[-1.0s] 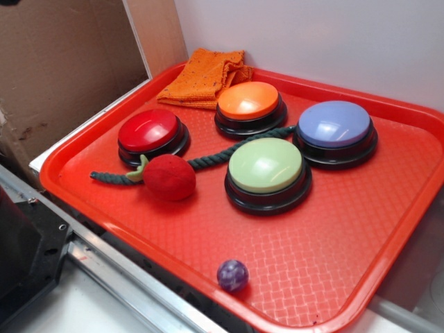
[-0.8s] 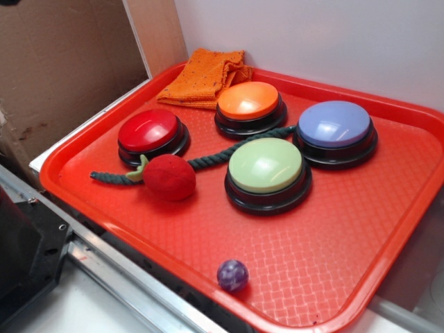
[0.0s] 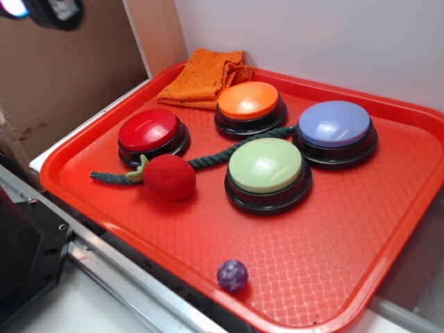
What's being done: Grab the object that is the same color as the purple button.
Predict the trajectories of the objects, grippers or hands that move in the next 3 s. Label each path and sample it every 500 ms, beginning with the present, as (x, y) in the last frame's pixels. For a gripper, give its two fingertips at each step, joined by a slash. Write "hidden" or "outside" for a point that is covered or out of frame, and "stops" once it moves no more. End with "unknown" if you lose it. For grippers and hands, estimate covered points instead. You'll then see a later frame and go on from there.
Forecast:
purple marbled ball: (232, 275) (232, 275) (232, 275) (232, 275) (231, 275) (230, 272) (221, 244)
robot's right gripper: (36, 18)/(77, 24) (136, 78)/(188, 84) (189, 151)/(247, 151) (210, 209)/(269, 226) (216, 265)/(276, 294) (217, 279)/(275, 309) (222, 264)/(262, 282)

